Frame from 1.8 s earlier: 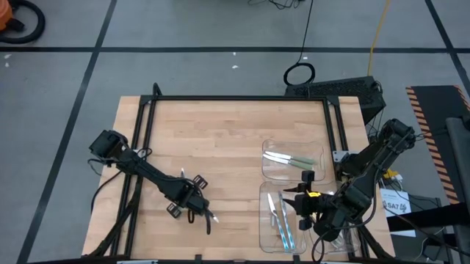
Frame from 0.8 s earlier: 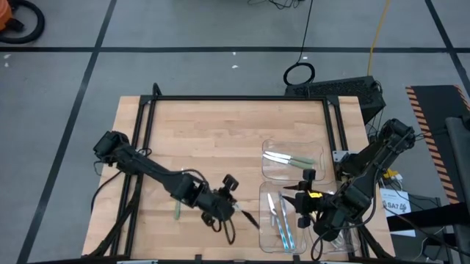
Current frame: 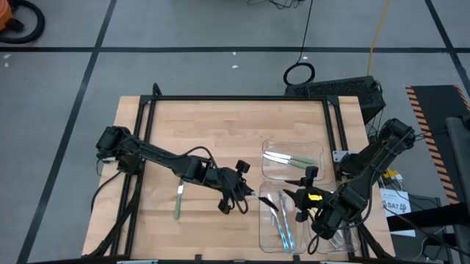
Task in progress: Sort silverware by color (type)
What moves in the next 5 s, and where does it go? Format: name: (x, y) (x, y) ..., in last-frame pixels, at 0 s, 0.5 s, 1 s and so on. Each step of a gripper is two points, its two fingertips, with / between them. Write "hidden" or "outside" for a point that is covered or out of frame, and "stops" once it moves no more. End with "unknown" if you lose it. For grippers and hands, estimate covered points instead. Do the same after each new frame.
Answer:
blue-handled knife: (257, 197) (267, 212) (270, 205) (271, 206) (272, 207) (273, 206) (273, 200) (272, 197) (272, 196) (272, 194) (279, 200)
robot's left gripper: (253, 191)/(252, 192) (263, 208)/(262, 210) (268, 203)/(268, 205) (273, 201)/(273, 203) (273, 204)/(273, 207) (273, 204)/(272, 207) (273, 202)/(273, 205) (275, 192)/(275, 194) (274, 193)/(274, 196) (274, 193)/(274, 196) (275, 195)/(275, 201)
robot's right gripper: (283, 189)/(285, 181) (282, 190)/(284, 182) (281, 186)/(283, 179) (279, 185)/(281, 177) (276, 190)/(279, 182) (274, 204)/(275, 195) (272, 208)/(273, 199) (271, 198)/(272, 191) (271, 197)/(271, 193) (266, 197)/(269, 187) (268, 199)/(269, 196)

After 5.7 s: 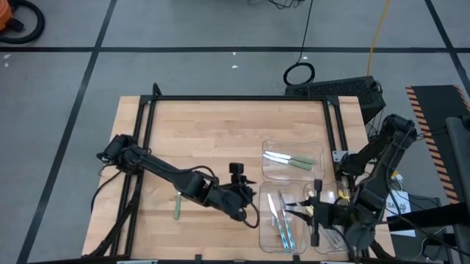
blue-handled knife: (287, 208) (285, 209) (282, 210) (281, 208) (281, 207) (280, 205) (280, 206) (275, 218) stops
robot's left gripper: (257, 183)/(257, 192) (238, 161)/(239, 167) (227, 173)/(227, 179) (221, 183)/(221, 189) (219, 187)/(219, 193) stops
robot's right gripper: (285, 208)/(285, 205) (287, 201)/(288, 198) (280, 212)/(281, 210) (280, 221)/(281, 218) (284, 226)/(285, 223) (283, 224)/(284, 223) (284, 227)/(286, 225) (284, 227)/(287, 224) (283, 228)/(285, 224) (266, 222)/(269, 218) (260, 222)/(262, 218)

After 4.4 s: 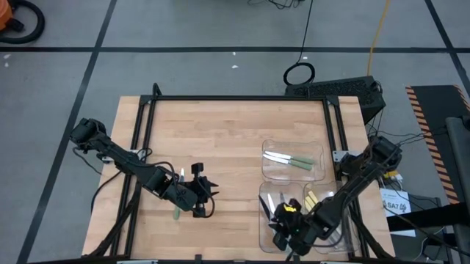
green-handled knife: (179, 194) (179, 194) (179, 194) (179, 194) (179, 194) (179, 194) (179, 194) (180, 195) (185, 198) (195, 206) (205, 207)
robot's left gripper: (219, 186)/(219, 192) (219, 186)/(219, 192) (218, 186)/(218, 192) (214, 184)/(215, 190) (191, 178)/(192, 183) (179, 186)/(182, 190) (176, 187)/(182, 194) (175, 197)/(182, 202) (181, 202)/(183, 206) (187, 210)/(188, 211) (188, 209)/(189, 211)
robot's right gripper: (268, 226)/(271, 221) (260, 223)/(262, 218) (265, 217)/(267, 213) (263, 219)/(265, 215) (263, 217)/(264, 212) (262, 215)/(263, 210) (265, 213)/(265, 208) (265, 211)/(266, 205) (260, 208)/(261, 202) (237, 208)/(238, 203) (225, 213)/(225, 208)

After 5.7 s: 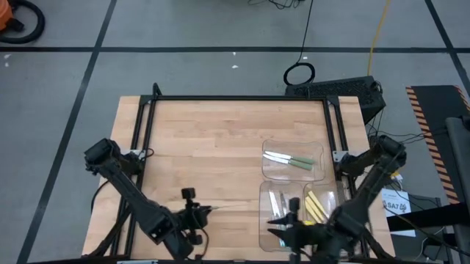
green-handled knife: (218, 208) (248, 197) (265, 201) (262, 221) (263, 225) (269, 212) (276, 198) (281, 186) (286, 174) (290, 163) (290, 161)
robot's left gripper: (210, 207)/(210, 209) (243, 186)/(243, 188) (269, 200)/(269, 202) (257, 221)/(256, 223) (261, 230)/(261, 232) (263, 226)/(262, 232) (248, 203)/(249, 212) (233, 183)/(233, 191) stops
robot's right gripper: (266, 229)/(266, 223) (279, 231)/(280, 225) (276, 210)/(278, 204) (261, 227)/(263, 217) (250, 226)/(251, 217) (255, 225)/(255, 223) (271, 205)/(271, 203) (295, 159)/(295, 157) (301, 160)/(302, 158) (314, 163)/(315, 161) (315, 165)/(315, 164)

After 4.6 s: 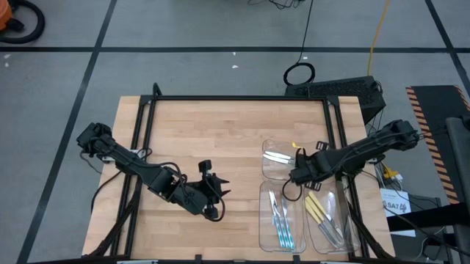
robot's left gripper: (230, 182)/(231, 190) (230, 182)/(231, 190) (230, 182)/(231, 190) (237, 186)/(237, 194) (227, 175)/(227, 175) (227, 163)/(227, 163) (239, 165)/(239, 165) (228, 166)/(228, 166) (223, 170)/(223, 170) (204, 163)/(204, 163) (202, 158)/(202, 158)
robot's right gripper: (315, 164)/(316, 163) (315, 165)/(316, 164) (315, 165)/(316, 161) (296, 164)/(298, 158) (290, 168)/(291, 165) (290, 170)/(290, 170) (291, 178)/(291, 178) (291, 182)/(290, 182) (291, 185)/(291, 185) (292, 182)/(292, 182) (294, 181)/(294, 180)

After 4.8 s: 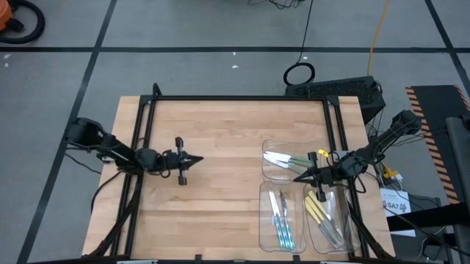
robot's left gripper: (204, 161)/(204, 161) (197, 160)/(197, 160) (190, 160)/(190, 160) (185, 161)/(185, 161) (185, 161)/(185, 161) (185, 163)/(185, 163) (185, 161)/(185, 161) (185, 161)/(185, 161) (185, 162)/(185, 162) (184, 158)/(184, 158) (185, 157)/(185, 157)
robot's right gripper: (293, 181)/(293, 181) (296, 178)/(296, 178) (300, 174)/(300, 174) (298, 171)/(298, 171) (296, 169)/(296, 168) (295, 166)/(295, 166) (294, 164)/(294, 164) (293, 164)/(293, 163) (293, 163)/(293, 162) stops

